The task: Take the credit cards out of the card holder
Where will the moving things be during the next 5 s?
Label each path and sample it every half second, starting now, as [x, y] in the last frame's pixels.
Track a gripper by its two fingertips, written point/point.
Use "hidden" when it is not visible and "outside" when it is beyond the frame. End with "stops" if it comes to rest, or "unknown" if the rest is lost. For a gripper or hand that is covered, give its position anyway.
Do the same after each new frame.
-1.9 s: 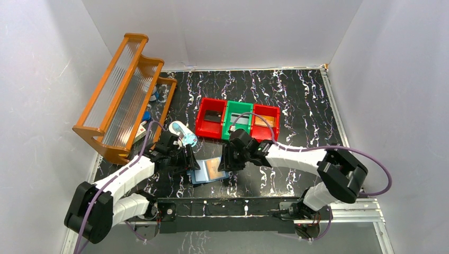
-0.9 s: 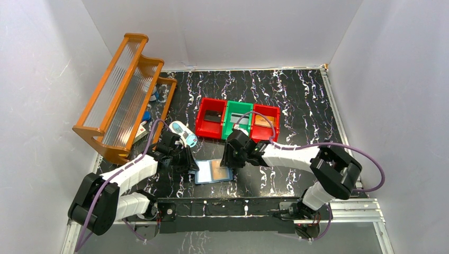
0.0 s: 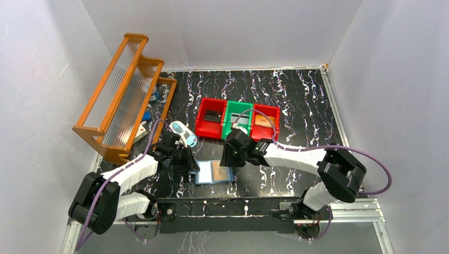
gold credit card with black stripe: [221, 171] [222, 171] [222, 171] [222, 171] [222, 171] [220, 172] [215, 174] stops
robot's right gripper: [220, 165]/[227, 165] [221, 169]/[228, 170] [221, 169]/[227, 170] [223, 168]/[230, 168] [221, 169]/[228, 169] [220, 169]/[225, 170] [218, 170]/[222, 170] [208, 170]/[214, 170] [207, 172]/[214, 173] [212, 173]/[218, 175] [213, 174]/[217, 175]

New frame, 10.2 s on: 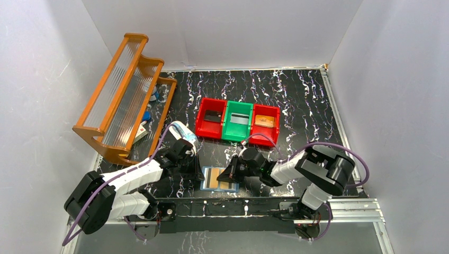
robot's left gripper: [203, 178]/[204, 178] [203, 173]/[208, 173] [208, 179]/[214, 179] stops

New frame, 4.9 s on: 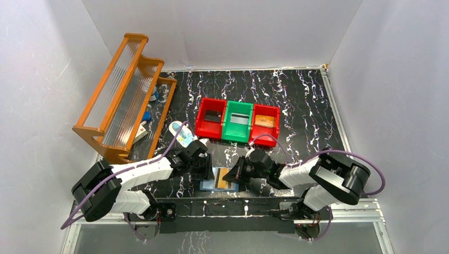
gold credit card with black stripe: [224, 178] [220, 177] [220, 177] [225, 173] [231, 169] [250, 149] hidden hidden hidden hidden hidden
robot's left gripper: [208, 177]/[213, 177] [207, 175]/[216, 175] [210, 180]/[215, 180] [210, 180]/[215, 180] [201, 177]/[210, 178] [188, 154]/[209, 156] [173, 152]/[193, 150] stops
robot's right gripper: [223, 178]/[223, 178] [219, 177]/[219, 177] [218, 176]/[219, 176] [219, 176]/[219, 176] [232, 169]/[232, 169] [255, 144]/[255, 144] [267, 128]/[267, 128] [267, 120]/[267, 120] [267, 116]/[267, 116] [266, 117]/[266, 117] [266, 120]/[266, 119]

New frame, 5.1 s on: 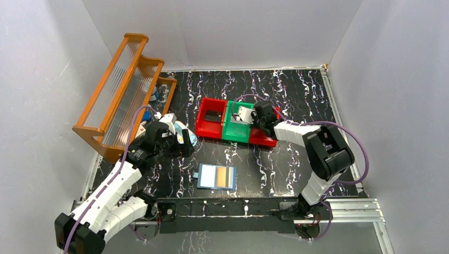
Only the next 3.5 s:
robot's left gripper: [174, 150]/[194, 149] [174, 150]/[194, 149] [174, 150]/[194, 149] [168, 149]/[189, 147] [166, 148]/[187, 145] [183, 150]/[200, 151] [202, 162]/[214, 162] [206, 172]/[216, 172]
robot's right gripper: [266, 119]/[266, 119] [265, 125]/[268, 119] [259, 115]/[267, 108] [245, 130]/[254, 129] [240, 139]/[246, 141] [230, 156]/[236, 157] [227, 171]/[234, 173] [227, 173]/[231, 174]

